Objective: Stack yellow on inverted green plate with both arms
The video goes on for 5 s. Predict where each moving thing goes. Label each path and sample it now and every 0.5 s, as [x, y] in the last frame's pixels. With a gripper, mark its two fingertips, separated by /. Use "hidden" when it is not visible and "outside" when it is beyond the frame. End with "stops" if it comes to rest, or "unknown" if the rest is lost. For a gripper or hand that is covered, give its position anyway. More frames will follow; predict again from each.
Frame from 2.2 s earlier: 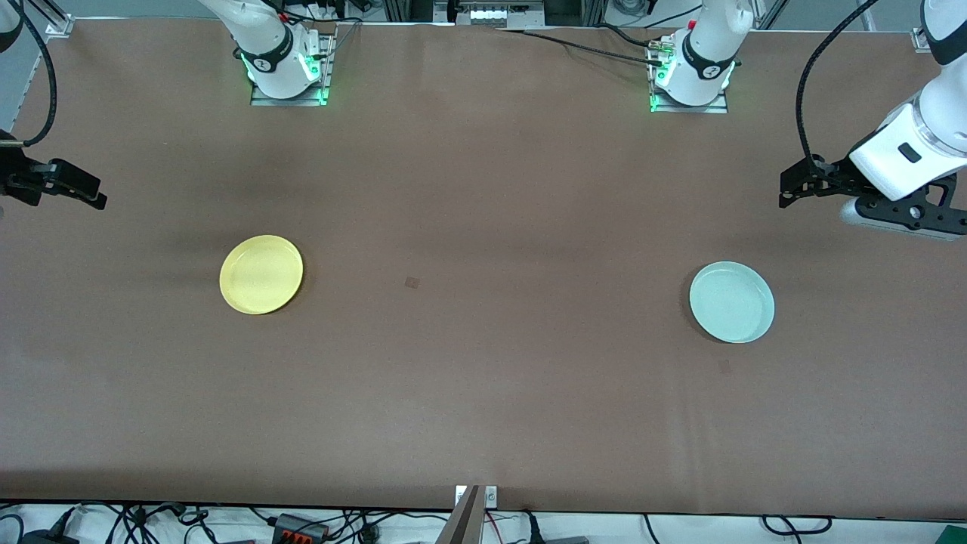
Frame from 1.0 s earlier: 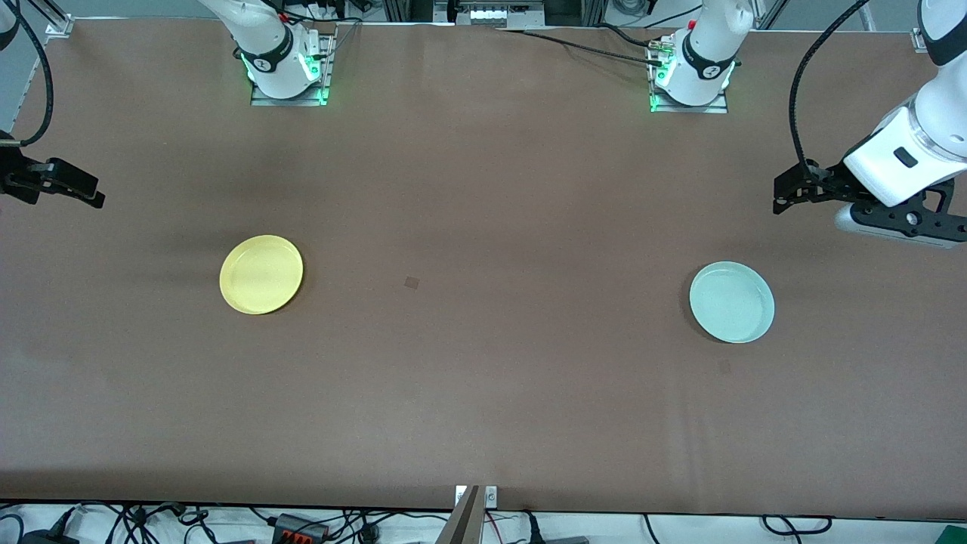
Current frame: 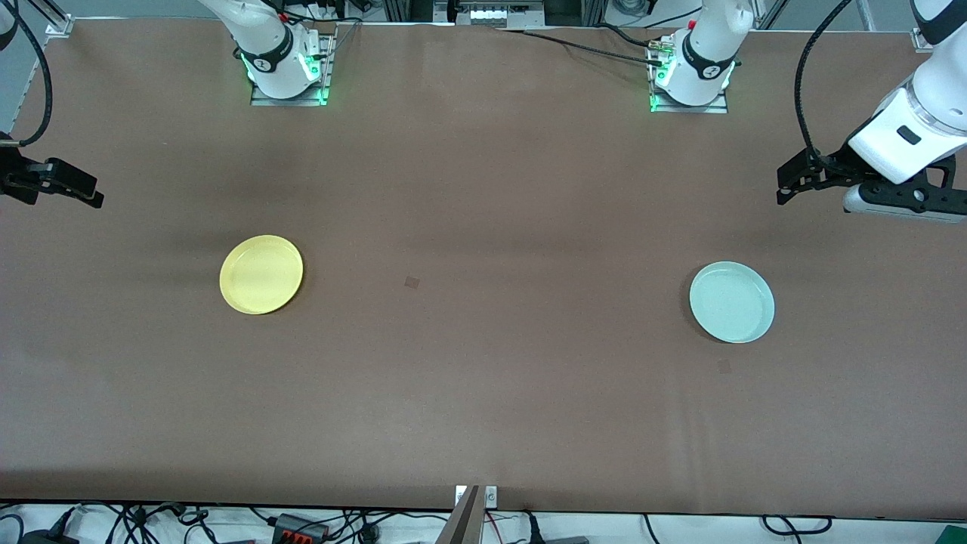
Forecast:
robot's left gripper: [780, 200]/[841, 207] [779, 199]/[840, 207] [779, 198]/[840, 206] [784, 198]/[844, 205] [784, 198]/[844, 205] [775, 207]/[833, 214] [772, 250]/[823, 252] [766, 308]/[810, 309] [762, 318]/[801, 330] [763, 310]/[789, 320] [763, 311]/[769, 314]
robot's right gripper: [37, 199]/[98, 202] [60, 208]/[119, 210] [65, 210]/[124, 211] [65, 210]/[124, 211] [65, 210]/[123, 211] [56, 211]/[116, 212] [51, 210]/[111, 212] [51, 210]/[111, 212] [57, 214]/[116, 216] stops

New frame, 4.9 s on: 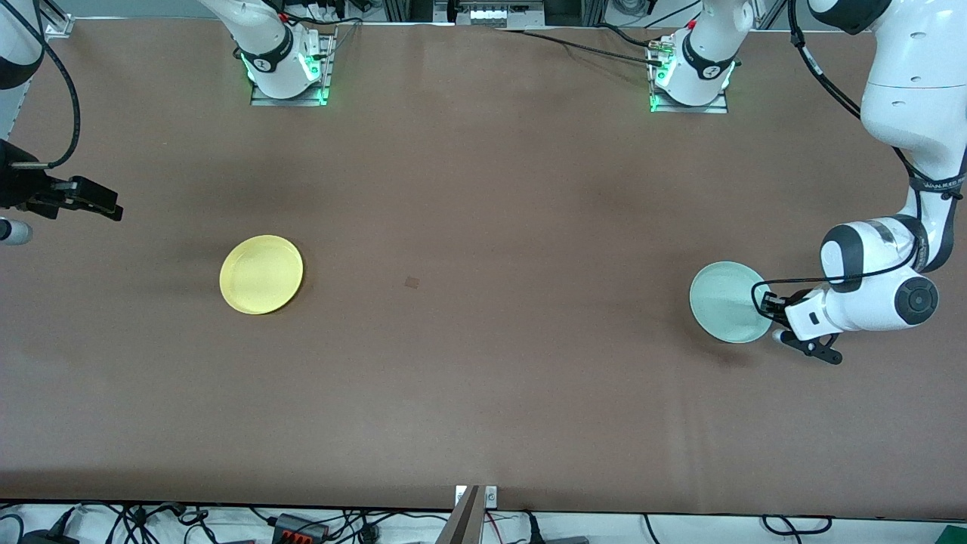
pale green plate: [731, 302] [737, 304] [721, 305] [675, 300] [625, 290] [607, 282] [600, 276] [597, 272] [584, 269] [566, 267] [530, 274]
robot's left gripper: [761, 310]/[771, 314] [778, 321]/[779, 321] [792, 320]/[793, 321] [725, 304]/[726, 305] [657, 270]/[659, 270] [634, 259]/[635, 258] [625, 250]/[626, 249] [620, 241]/[621, 241] [596, 250]/[613, 240] [531, 249]/[567, 236] [481, 251]/[519, 243]
robot's right gripper: [58, 213]/[117, 215] [62, 215]/[121, 217] [87, 225]/[142, 227] [152, 246]/[197, 248] [178, 257]/[216, 261] [195, 258]/[231, 263] [207, 261]/[234, 265] [215, 261]/[236, 264] [224, 262]/[229, 262] [220, 261]/[221, 261] [189, 259]/[190, 259]

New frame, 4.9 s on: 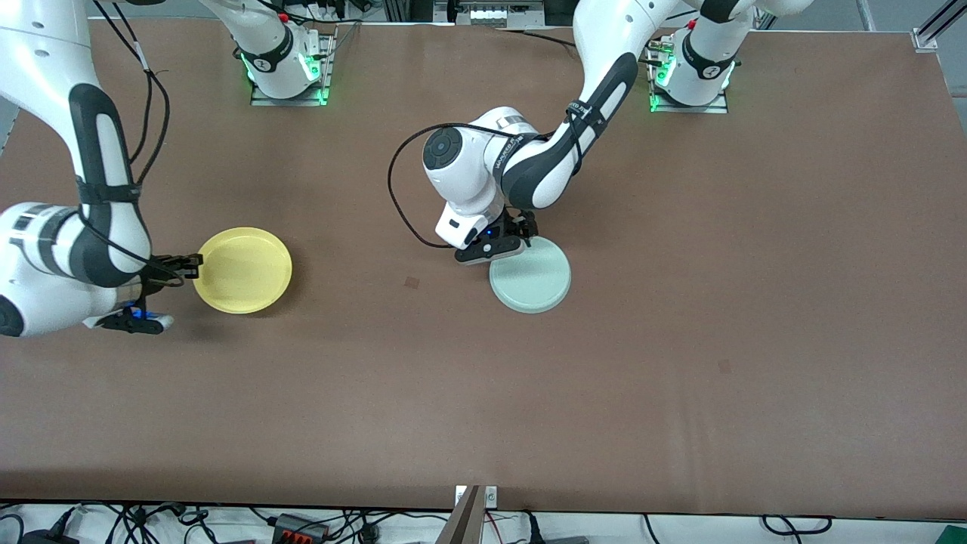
yellow plate: [243, 270] [250, 273] [300, 266] [391, 265] [483, 274] [506, 275] [528, 276] [532, 274] stops
robot's left gripper: [489, 251]/[527, 243] [480, 256]/[520, 247] [559, 254]/[610, 252] [665, 261]/[723, 266] [770, 238]/[831, 245] [787, 206]/[848, 216] stops
robot's right gripper: [198, 258]/[199, 258] [201, 263]/[202, 263] [250, 259]/[251, 259] [347, 256]/[348, 256] [441, 261]/[443, 261] [482, 262]/[483, 262] [491, 258]/[492, 258] [493, 256]/[494, 256] [499, 248]/[500, 249] [496, 250]/[497, 250] [485, 248]/[503, 254]

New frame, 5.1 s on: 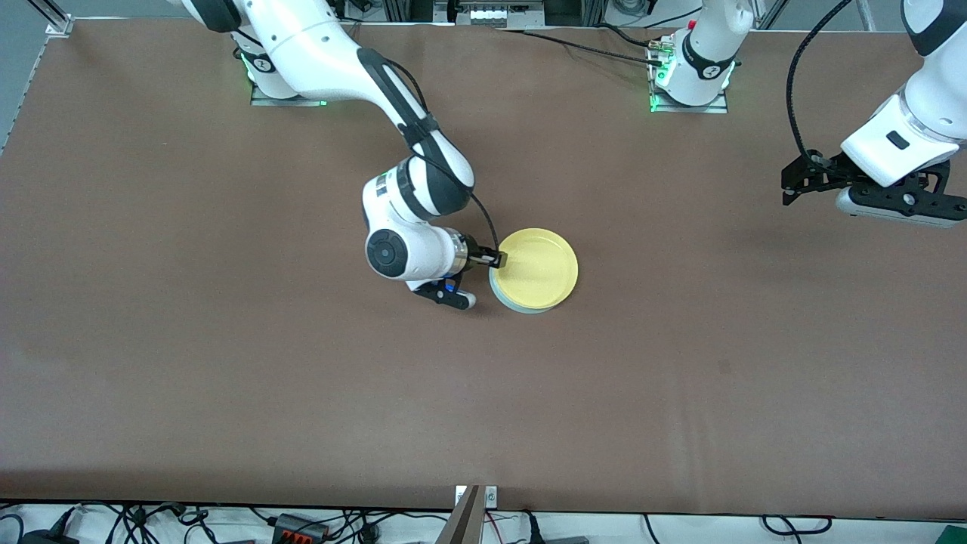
robot's left gripper: [786, 200]/[848, 210] [786, 200]/[847, 210] [785, 199]/[847, 209] [785, 199]/[847, 209] [785, 199]/[847, 209] [785, 199]/[847, 209] [785, 199]/[847, 209] [781, 196]/[843, 207] [762, 189]/[824, 200] stops
robot's right gripper: [473, 249]/[499, 256] [376, 250]/[420, 259] [252, 256]/[302, 265] [169, 257]/[225, 267] [54, 237]/[117, 245] [12, 230]/[76, 236] [37, 222]/[97, 226] [46, 214]/[105, 217] [51, 213]/[110, 216] [53, 211]/[112, 214] [60, 211]/[119, 213]

